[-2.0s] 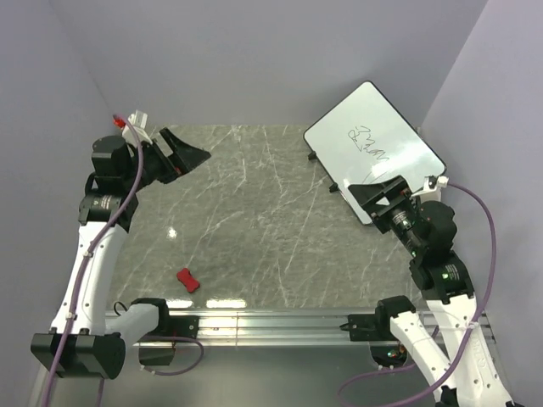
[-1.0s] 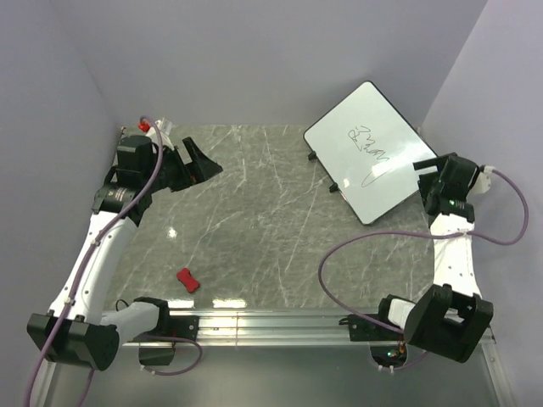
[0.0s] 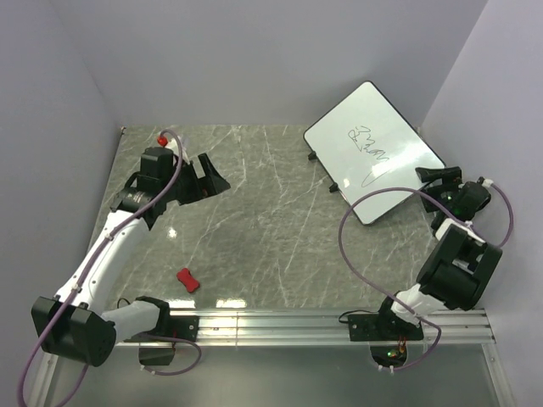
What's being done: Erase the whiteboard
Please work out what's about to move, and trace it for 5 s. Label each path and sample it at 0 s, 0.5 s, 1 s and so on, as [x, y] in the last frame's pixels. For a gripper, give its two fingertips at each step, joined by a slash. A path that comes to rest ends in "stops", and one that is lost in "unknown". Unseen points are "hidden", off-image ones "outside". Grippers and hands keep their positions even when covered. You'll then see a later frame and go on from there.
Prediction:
black-framed whiteboard: [372, 153] [372, 153] [367, 148] [342, 147] [300, 173] [295, 185] stops
red bone-shaped eraser: [187, 280] [187, 280] [187, 280] [187, 280] [187, 280] [187, 280] [189, 279] [191, 278] [194, 274] [206, 245] hidden
robot's left gripper: [204, 193]/[228, 185] [207, 197]/[231, 189] [205, 196]/[230, 188] [204, 199]/[228, 191] [187, 212]/[213, 200] [180, 259]/[204, 241] [182, 288]/[205, 268] [191, 285]/[202, 276] [192, 283]/[201, 276] [206, 249]/[215, 244] [203, 241]/[223, 233]
robot's right gripper: [420, 168]/[422, 188] [416, 162]/[418, 173] [405, 162]/[405, 162] [373, 167]/[373, 167] [337, 190]/[337, 190] [334, 201]/[334, 201] stops

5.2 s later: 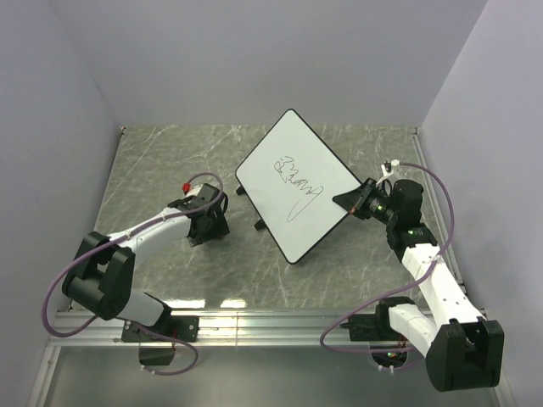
red bone-shaped eraser: hidden [215, 229] hidden hidden [212, 227] [208, 230] [204, 232] [204, 232] [204, 233] [224, 219] [283, 184]
robot's left gripper: [202, 241]/[223, 233] [199, 237]/[222, 225] [203, 237]/[220, 227] [203, 237]/[218, 227] [193, 230]/[215, 216] [199, 230]/[218, 219] [192, 236]/[205, 229] [191, 237]/[212, 225] [198, 235]/[207, 230] [209, 227]/[214, 224] [291, 182]/[298, 182]

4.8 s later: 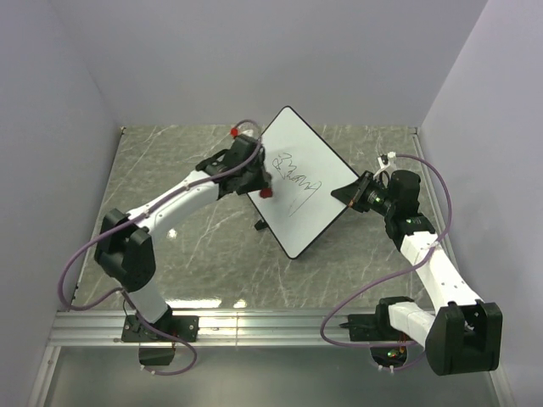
red bone-shaped eraser: [266, 187] [321, 178] [315, 192] [290, 214] [270, 235] [279, 227] [299, 209] [301, 206] [292, 215] [297, 185] [281, 175]
robot's left gripper: [263, 185]/[269, 183] [321, 177]/[327, 177] [318, 191]/[324, 191] [295, 204]/[301, 203] [268, 236]/[275, 235] [274, 229]/[281, 229] [296, 207]/[302, 205] [302, 204]/[307, 202] [290, 215]/[296, 213] [310, 180]/[316, 178] [265, 176]/[270, 173]

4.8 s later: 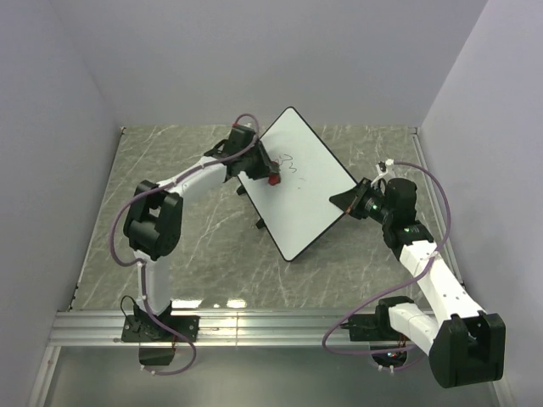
red bone-shaped eraser: [274, 174] [296, 177] [296, 168] [273, 159] [296, 176] [306, 180] [276, 157] [277, 173] [292, 194] [266, 185] [224, 213]
robot's left gripper: [273, 176]/[278, 173] [284, 175]/[289, 173] [307, 178]/[312, 177] [266, 156]/[271, 154] [297, 177]/[302, 176] [306, 181]/[312, 181] [277, 158]/[282, 156] [273, 166]/[278, 164] [298, 200]/[304, 200] [260, 187]/[266, 186] [216, 197]/[224, 196]

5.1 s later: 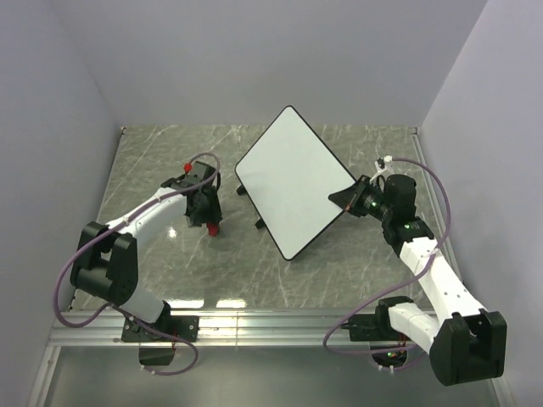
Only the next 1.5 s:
robot's left gripper: [202, 224]/[218, 220] [196, 229]/[220, 222] [195, 212]/[221, 205] [178, 162]/[209, 151]
robot's right gripper: [331, 197]/[331, 197] [325, 217]/[337, 222] [330, 213]/[351, 220] [368, 160]/[394, 170]

